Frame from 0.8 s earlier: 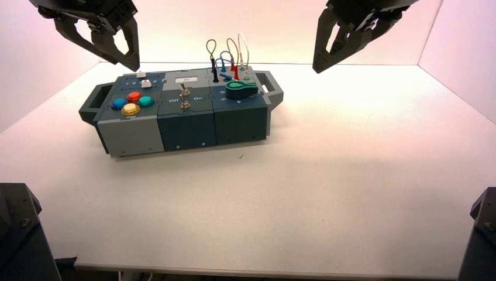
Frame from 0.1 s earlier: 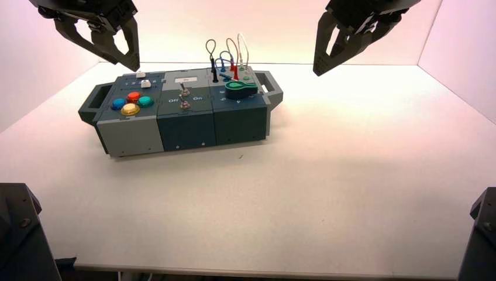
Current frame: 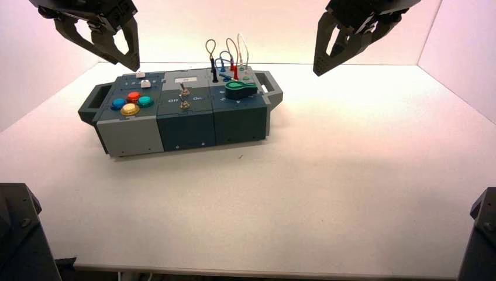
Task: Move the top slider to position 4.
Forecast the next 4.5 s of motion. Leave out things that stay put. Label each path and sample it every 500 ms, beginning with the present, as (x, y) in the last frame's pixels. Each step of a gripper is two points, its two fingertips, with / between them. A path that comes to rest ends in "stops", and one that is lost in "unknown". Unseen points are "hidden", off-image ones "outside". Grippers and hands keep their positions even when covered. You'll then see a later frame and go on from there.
robot's left gripper: (98, 51)/(145, 69) (81, 34)/(131, 46) (108, 41)/(109, 41) (116, 65)/(117, 65) (122, 70)/(123, 70) (129, 72)/(130, 72) (141, 72)/(142, 72) (142, 71)/(142, 71) (138, 69)/(138, 69) (98, 6)/(149, 15)

